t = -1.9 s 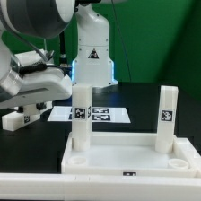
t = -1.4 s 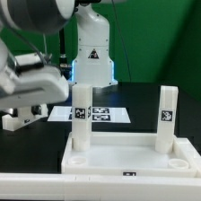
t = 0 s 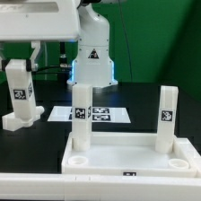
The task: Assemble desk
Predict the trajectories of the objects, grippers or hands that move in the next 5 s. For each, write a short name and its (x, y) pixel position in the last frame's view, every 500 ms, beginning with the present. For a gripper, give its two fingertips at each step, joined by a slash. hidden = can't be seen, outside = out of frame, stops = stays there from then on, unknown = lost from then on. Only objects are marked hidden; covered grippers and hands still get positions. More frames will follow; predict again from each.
white desk leg: (21, 92) (41, 88) (68, 89) (104, 91) (140, 94) (176, 105) (177, 108) (182, 112) (185, 116) (189, 120) (186, 124)
gripper: (9, 71)/(27, 70) (33, 64)/(51, 64) (58, 64)/(77, 64) (113, 65)/(133, 64) (136, 66)/(157, 64) (161, 75)/(182, 74) (167, 79)/(186, 78) (175, 85)/(194, 83) (180, 89)/(198, 88) (183, 92)/outside (179, 98)/(198, 97)

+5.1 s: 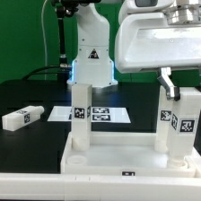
white desk leg: (185, 125) (185, 130) (185, 130) (185, 130) (185, 130) (185, 130) (185, 130) (184, 130) (182, 130) stops
gripper: (179, 99)/(198, 97) (181, 103)/(199, 102) (179, 104)/(198, 103) (168, 104)/outside (168, 97)/outside (167, 104)/outside (167, 110)/outside (173, 109)/(199, 106) (175, 109)/(194, 107) (174, 108)/(194, 109) (177, 107)/(193, 111)

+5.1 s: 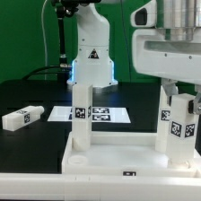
gripper: (179, 107)/(194, 111) (172, 105)/outside (165, 106)/outside (165, 108)/outside (171, 110)/outside (180, 110)/(199, 109) (178, 110)/(196, 110) (177, 111)/(197, 112) (180, 110)/(196, 114) (178, 109)/(199, 115) (166, 109)/outside

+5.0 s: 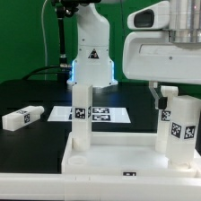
gripper: (166, 109)/outside (168, 113)/outside (168, 114)/outside (178, 114)/(195, 112) (178, 113)/(196, 113) (174, 113)/(194, 115) (176, 112)/(192, 116) (172, 110)/(197, 118) (167, 110)/outside (167, 112)/outside (168, 114)/outside

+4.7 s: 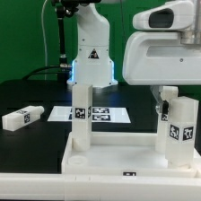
gripper: (168, 113)/outside (168, 115)/outside (177, 114)/(193, 112) (175, 113)/(194, 113) (175, 112)/(194, 115) (175, 112)/(191, 116) (174, 112)/(193, 117) (163, 110)/outside (163, 111)/outside (168, 113)/outside (166, 114)/(198, 111)

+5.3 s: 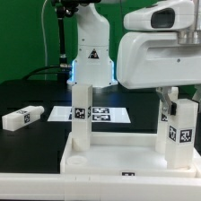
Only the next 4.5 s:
gripper: (174, 113)/(190, 112) (172, 113)/(192, 113) (173, 113)/(192, 114) (177, 112)/(192, 116) (177, 112)/(191, 117) (165, 111)/outside (164, 113)/outside (166, 116)/outside (171, 117)/(199, 114) (177, 117)/(194, 115)

